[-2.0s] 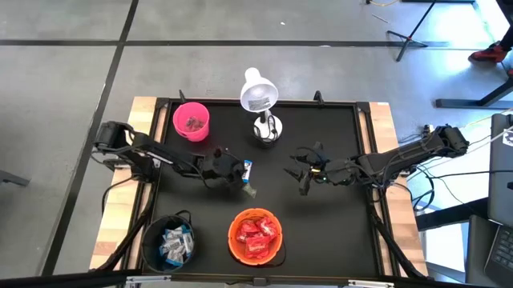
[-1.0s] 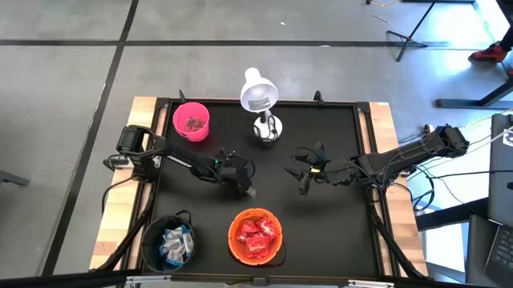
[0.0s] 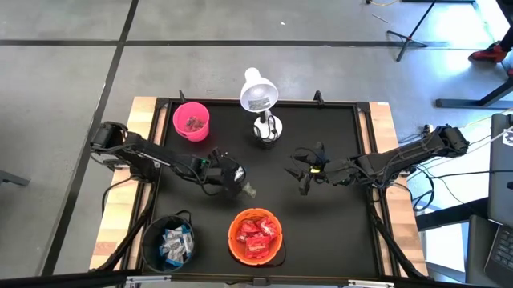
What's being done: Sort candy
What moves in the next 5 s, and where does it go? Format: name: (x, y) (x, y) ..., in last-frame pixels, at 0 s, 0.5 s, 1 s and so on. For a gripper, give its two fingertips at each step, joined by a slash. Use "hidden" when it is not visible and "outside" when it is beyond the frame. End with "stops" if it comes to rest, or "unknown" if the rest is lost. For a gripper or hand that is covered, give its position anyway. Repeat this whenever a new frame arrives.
blue and white candy bar: (243, 172) (244, 173) (244, 173) (244, 174) (244, 174) (237, 180) (227, 187) (218, 194) (198, 213) (178, 233) (166, 244)
left gripper: (243, 180)/(238, 169) (244, 181)/(239, 169) (244, 182)/(240, 170) (244, 181)/(240, 171) (244, 180)/(241, 173) (235, 185)/(233, 179) (224, 192)/(224, 186) (213, 198)/(214, 193) (194, 217)/(196, 212) (174, 235)/(178, 230) (162, 247)/(168, 241)

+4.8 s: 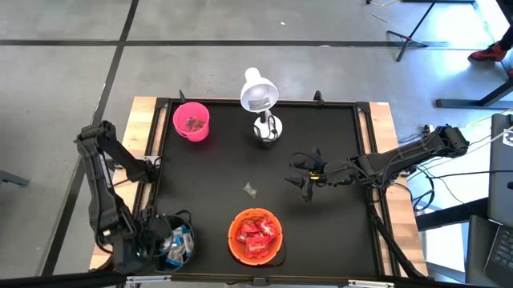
left gripper: (163, 246)/(168, 242) (160, 247)/(168, 240) (163, 239)/(174, 221) (186, 214)/(197, 189) (227, 186)/(231, 173) (233, 165)/(236, 153) (230, 155)/(231, 146) (232, 166)/(233, 156) (242, 184)/(243, 174) (246, 191)/(247, 180) (248, 193)/(249, 183)
right gripper: (284, 178)/(289, 165) (284, 178)/(289, 165) (284, 179)/(289, 165) (286, 181)/(289, 166) (291, 184)/(289, 169) (307, 171)/(305, 153) (305, 169)/(304, 152) (302, 160)/(301, 143) (301, 163)/(301, 147) (301, 161)/(302, 146) (299, 158)/(302, 144)

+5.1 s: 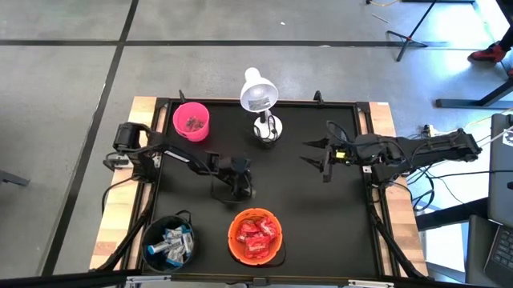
small clear-wrapped candy: (249, 190) (251, 190) (249, 174) (242, 156) (224, 123) hidden hidden hidden (192, 124) stops
left gripper: (248, 194)/(249, 184) (249, 191)/(250, 187) (247, 177)/(247, 173) (238, 157)/(238, 153) (221, 125)/(220, 121) (200, 111)/(198, 107) (195, 121)/(188, 111) (201, 121)/(193, 109) (196, 123)/(196, 117) (192, 139)/(192, 135) (191, 146)/(191, 142)
right gripper: (299, 157)/(301, 143) (295, 160)/(298, 146) (295, 160)/(298, 146) (297, 154)/(302, 139) (301, 150)/(307, 134) (305, 147)/(309, 132) (303, 145)/(307, 131) (298, 146)/(301, 135) (333, 142)/(329, 122) (344, 136)/(344, 133) (342, 144)/(342, 142)

